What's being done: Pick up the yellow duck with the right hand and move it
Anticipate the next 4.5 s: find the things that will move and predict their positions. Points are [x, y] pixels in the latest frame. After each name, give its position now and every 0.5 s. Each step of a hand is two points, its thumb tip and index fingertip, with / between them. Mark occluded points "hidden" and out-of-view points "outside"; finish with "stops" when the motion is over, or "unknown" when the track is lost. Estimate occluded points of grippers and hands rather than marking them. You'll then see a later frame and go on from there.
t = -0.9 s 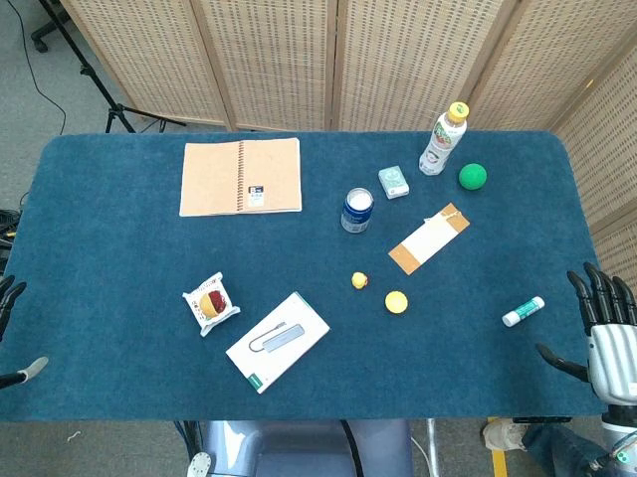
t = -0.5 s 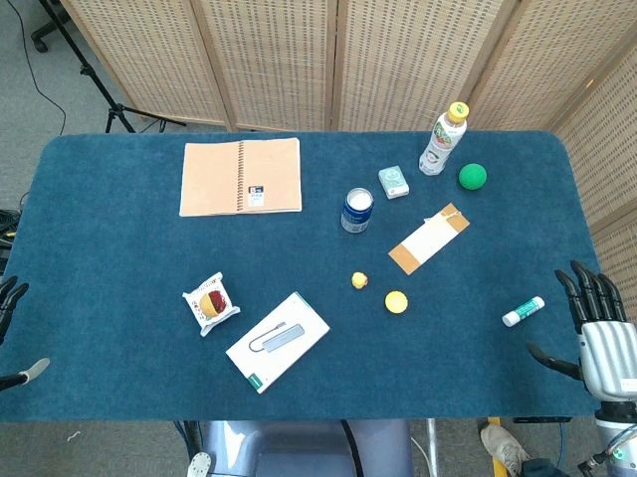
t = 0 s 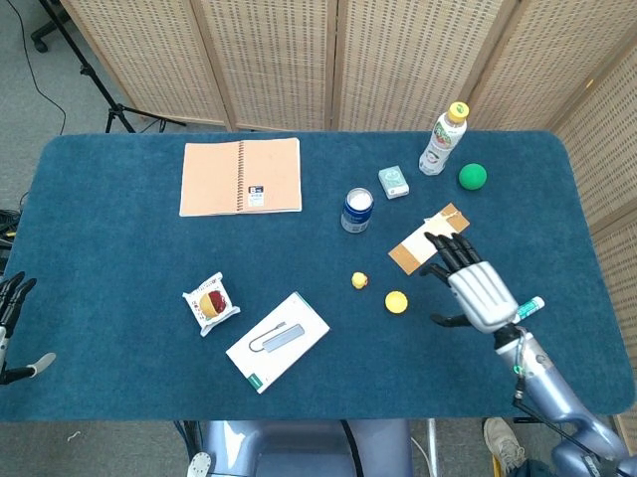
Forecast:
yellow duck: [359, 280] [359, 280] [359, 280] [359, 280] [359, 280] [359, 282] [375, 282] [388, 290] [393, 299] [394, 301]
left robot hand: [54, 355]/[35, 280] [62, 354]/[49, 279] [60, 354]/[47, 278] [58, 353]/[45, 277] [57, 353]/[43, 277] [57, 353]/[44, 277] [61, 355]/[50, 280] [66, 356]/[56, 281] stops
right robot hand: [432, 317]/[421, 273] [398, 299]/[390, 263] [385, 296]/[380, 261] [365, 291]/[364, 263] [356, 289]/[356, 272] [357, 290]/[357, 274] [373, 291]/[373, 273] [386, 299]/[386, 281] [391, 309]/[390, 287] [393, 312]/[391, 284]

